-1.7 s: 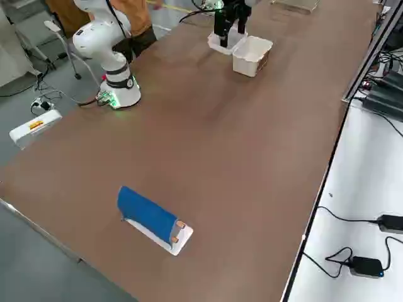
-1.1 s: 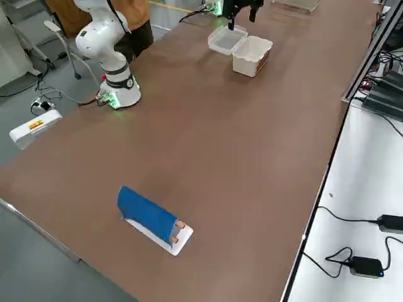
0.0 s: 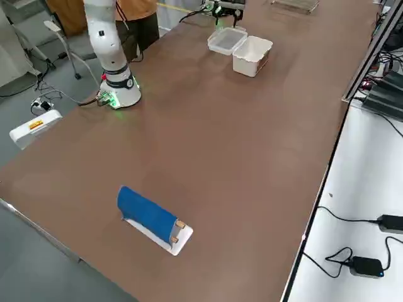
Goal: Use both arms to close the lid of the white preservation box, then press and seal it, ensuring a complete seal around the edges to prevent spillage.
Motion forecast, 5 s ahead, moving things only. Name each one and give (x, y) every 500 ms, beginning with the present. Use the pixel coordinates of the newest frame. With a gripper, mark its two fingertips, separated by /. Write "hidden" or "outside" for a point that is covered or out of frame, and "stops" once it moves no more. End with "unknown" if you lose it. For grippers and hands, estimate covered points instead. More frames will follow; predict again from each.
translucent white box lid: (227, 40) (227, 40) (227, 40) (228, 40) (228, 39) (229, 36) (232, 34) (236, 32) (240, 30) (247, 33) (253, 39)
right gripper: (216, 25)/(234, 27) (210, 29)/(225, 32) (210, 31)/(220, 34) (214, 33)/(219, 35) (218, 32)/(220, 33) (220, 26)/(222, 27) (226, 21)/(227, 22) (235, 19)/(237, 19) (245, 16)/(247, 16) (255, 18)/(257, 18) (262, 26)/(264, 26)

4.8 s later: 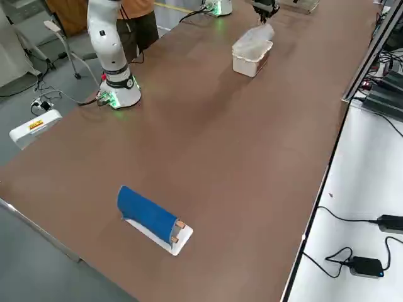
right gripper: (263, 23)/(264, 24) (261, 29)/(263, 30) (260, 35)/(262, 36) (259, 39)/(261, 40) stops

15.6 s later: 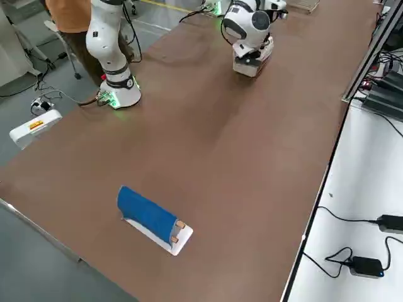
left gripper: (248, 55)/(251, 55) (264, 43)/(267, 43) (267, 46)/(269, 45) (266, 52)/(268, 51) (265, 58)/(267, 56) (264, 58)/(266, 56) (263, 57)/(265, 55) (263, 56)/(265, 54) (263, 55)/(265, 54) (264, 54)/(267, 51) (272, 50)/(280, 44)
right gripper: (265, 38)/(267, 38) (270, 23)/(272, 24) outside outside outside outside outside outside outside outside outside

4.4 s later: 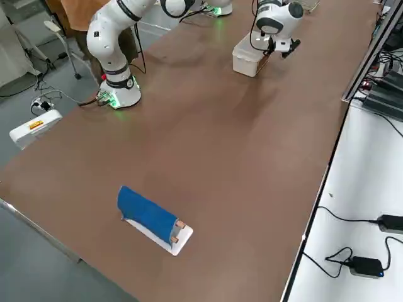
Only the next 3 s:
left gripper: (263, 55)/(264, 53) (271, 51)/(278, 45) (279, 47)/(291, 38) (273, 47)/(288, 34) (245, 51)/(261, 37) (222, 56)/(239, 41) (219, 64)/(236, 48)

